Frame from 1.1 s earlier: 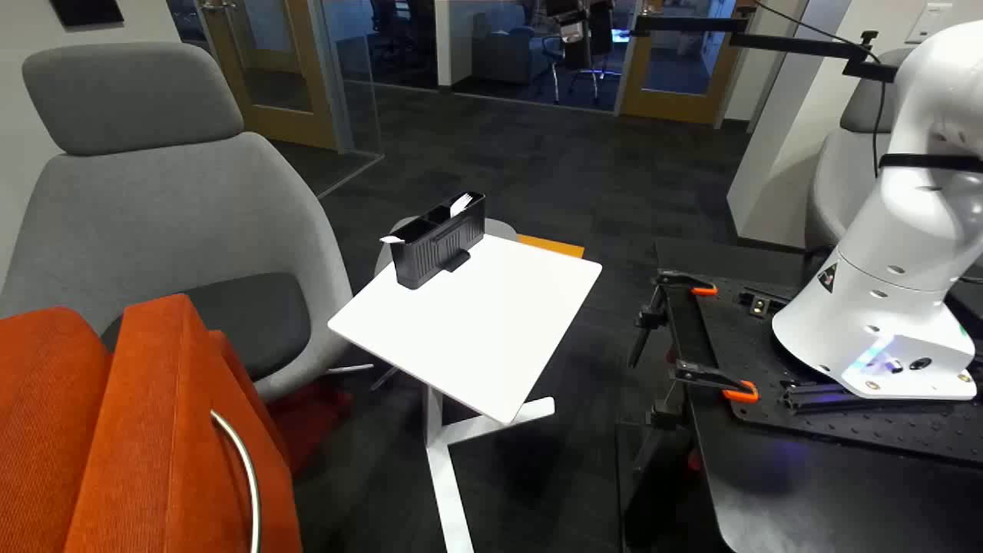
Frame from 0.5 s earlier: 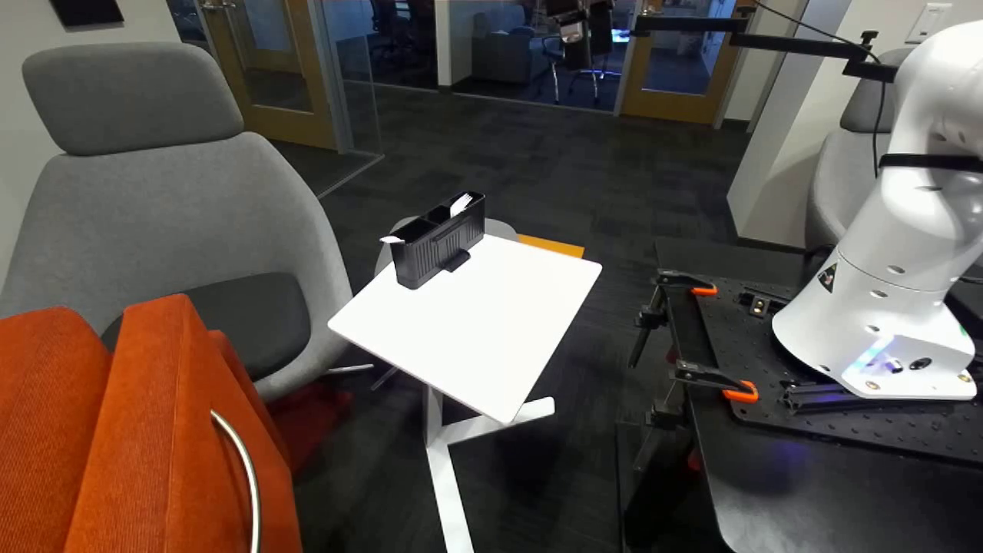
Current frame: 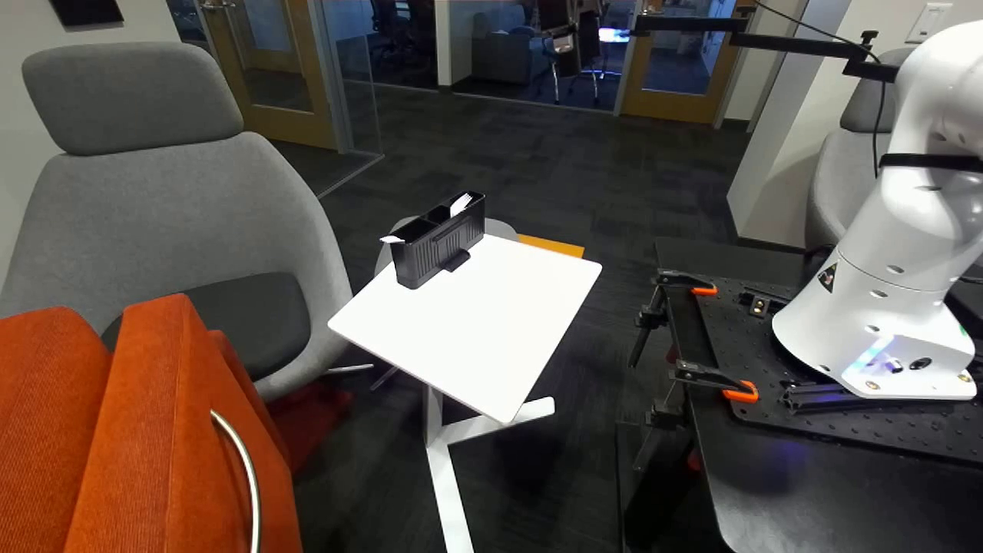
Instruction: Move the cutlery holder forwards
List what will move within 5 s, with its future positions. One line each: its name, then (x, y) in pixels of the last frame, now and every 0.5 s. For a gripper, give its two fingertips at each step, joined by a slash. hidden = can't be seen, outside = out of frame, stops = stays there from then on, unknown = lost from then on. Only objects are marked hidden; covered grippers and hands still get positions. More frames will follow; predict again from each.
gripper: (587, 58)/(568, 75) (540, 101)/(520, 119) (532, 116)/(508, 138) (510, 138)/(489, 159) (478, 171)/(455, 191) (477, 175)/(455, 195) (460, 184)/(435, 203) (448, 197)/(423, 215) (442, 212)/(418, 231) (439, 222)/(417, 239) (431, 230)/(423, 237)

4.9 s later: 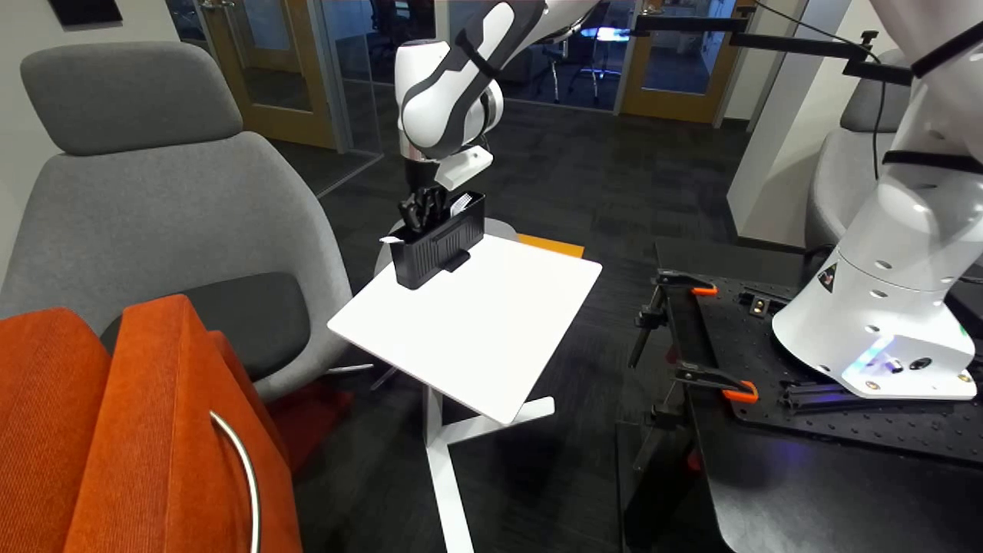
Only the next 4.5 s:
black cutlery holder: (439, 241) (441, 235) (442, 230) (470, 221) (497, 228) (519, 241) (522, 244) stops
gripper: (433, 229)/(421, 238) (429, 232)/(428, 233) (430, 223)/(430, 223) (452, 204)/(450, 205) (480, 218)/(478, 218) (501, 227)/(499, 227) (507, 228)/(505, 228) (504, 233)/(503, 233) (510, 229)/(492, 228) (515, 207)/(474, 205)

